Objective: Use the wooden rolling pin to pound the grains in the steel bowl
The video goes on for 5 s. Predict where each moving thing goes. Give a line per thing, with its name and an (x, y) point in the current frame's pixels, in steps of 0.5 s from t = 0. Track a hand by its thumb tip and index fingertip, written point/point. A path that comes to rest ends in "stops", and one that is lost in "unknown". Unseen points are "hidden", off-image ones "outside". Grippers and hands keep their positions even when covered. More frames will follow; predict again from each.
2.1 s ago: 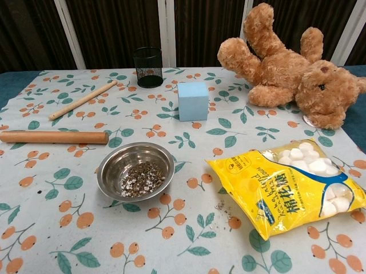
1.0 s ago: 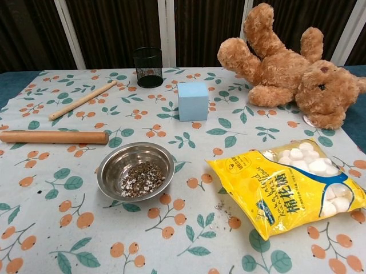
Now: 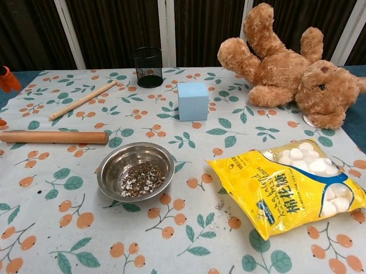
thick brown wooden rolling pin: (54, 137) (54, 137) (54, 137) (54, 137) (54, 139) (55, 142) (55, 119) (73, 74) (108, 58) (138, 80) (145, 97)
robot hand with orange fingertips: (5, 123)/(19, 89) (39, 128)/(43, 112) (66, 137)/(69, 124) (84, 141)/(86, 129) (90, 145)/(91, 133) (92, 138)/(90, 127) (95, 108)/(91, 95) (99, 46)/(94, 37) (121, 15)/(114, 7) (146, 47)/(136, 37) (152, 65)/(142, 56)

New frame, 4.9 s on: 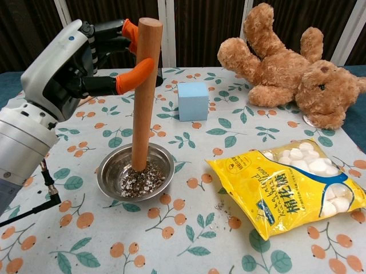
thick brown wooden rolling pin: (145, 94) (148, 110) (148, 119) (151, 102) (149, 106) (146, 118) (145, 114) (145, 108) (140, 111) (135, 119) (135, 117)
steel bowl with grains: (136, 172) (136, 172) (136, 172) (135, 172) (135, 172) (132, 173) (126, 173) stops
robot hand with orange fingertips: (152, 62)/(141, 53) (156, 81)/(145, 70) (155, 92)/(146, 81) (158, 73)/(148, 61) (157, 79)/(147, 66) (156, 93)/(147, 80) (157, 88)/(148, 76) (155, 80)/(145, 69) (147, 84)/(137, 72) (141, 94)/(132, 81) (141, 92)/(132, 78)

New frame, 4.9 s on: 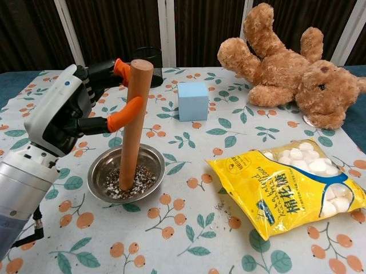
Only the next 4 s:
thick brown wooden rolling pin: (134, 124) (137, 91) (128, 51) (59, 68) (21, 104) (21, 128) (30, 141) stops
robot hand with orange fingertips: (141, 99)/(132, 86) (144, 63)/(133, 50) (137, 11)/(124, 0) (90, 54)/(87, 39) (52, 103)/(53, 89) (51, 129)/(58, 111) (43, 129)/(55, 86) outside outside

